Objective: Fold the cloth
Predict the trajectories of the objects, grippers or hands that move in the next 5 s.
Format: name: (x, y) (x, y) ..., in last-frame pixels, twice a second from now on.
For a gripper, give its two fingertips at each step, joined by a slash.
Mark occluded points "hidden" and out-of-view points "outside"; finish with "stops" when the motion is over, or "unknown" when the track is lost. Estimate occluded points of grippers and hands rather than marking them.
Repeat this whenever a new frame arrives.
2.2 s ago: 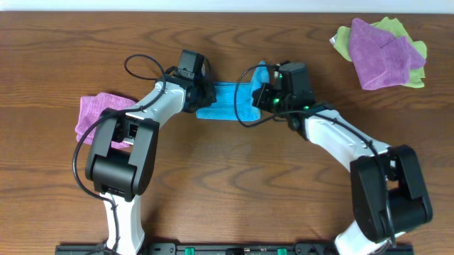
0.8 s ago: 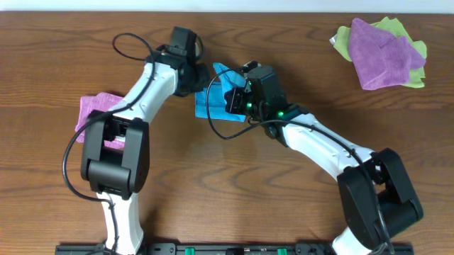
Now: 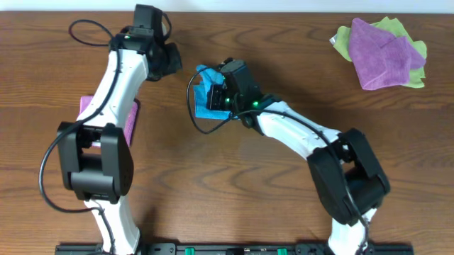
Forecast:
robot's left gripper: (170, 60)/(171, 59) (159, 51)/(160, 51) (146, 58)/(169, 48) (137, 69)/(169, 55) (150, 82)/(184, 69) (150, 132)/(177, 114) (173, 139)/(187, 118) (183, 136)/(193, 114) (191, 133)/(199, 111) (192, 128)/(199, 106) (200, 118)/(208, 96)
robot's right gripper: (208, 96)/(208, 96) (191, 101)/(207, 102) (217, 81)/(248, 80) (294, 106)/(331, 105) (314, 154)/(352, 156) (316, 157)/(353, 161) stops

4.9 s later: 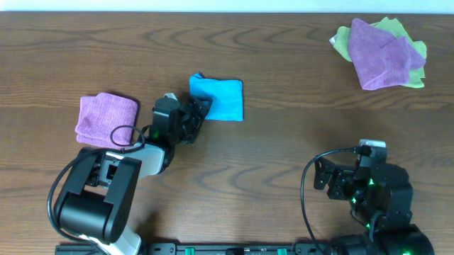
blue cloth: (216, 98) (216, 98) (217, 98) (218, 97) (198, 99) (175, 101) (139, 109) (123, 103) (116, 105) (113, 109) (110, 112)
robot's left gripper: (199, 119)/(207, 98) (198, 115)/(205, 94) (197, 112)/(203, 95) (204, 101)/(205, 99) (193, 103)/(193, 102) (164, 96)/(165, 96) (126, 105)/(127, 105) (112, 101)/(112, 101) (103, 103)/(103, 103) (100, 110)/(100, 109) (91, 115)/(93, 111)

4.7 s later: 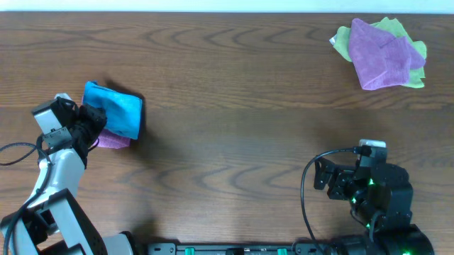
robot's left gripper: (98, 111)/(99, 111) (84, 120)/(90, 109) (75, 133)/(88, 107) (72, 136)/(87, 110) (89, 116)/(109, 95) (99, 88)/(131, 81) (102, 118)/(140, 116) (96, 164)/(131, 153) (96, 174)/(128, 159) (101, 174)/(135, 164) (101, 174)/(136, 164)

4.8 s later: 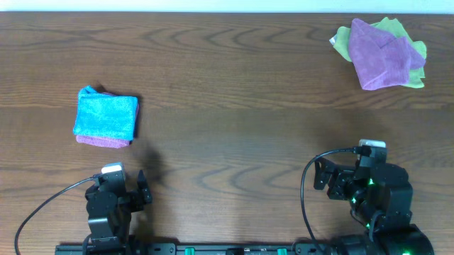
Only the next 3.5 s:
robot's right gripper: (317, 157)/(354, 161) (319, 168)/(357, 169) (310, 178)/(346, 172) (313, 177)/(350, 171) (316, 176)/(354, 173) stops

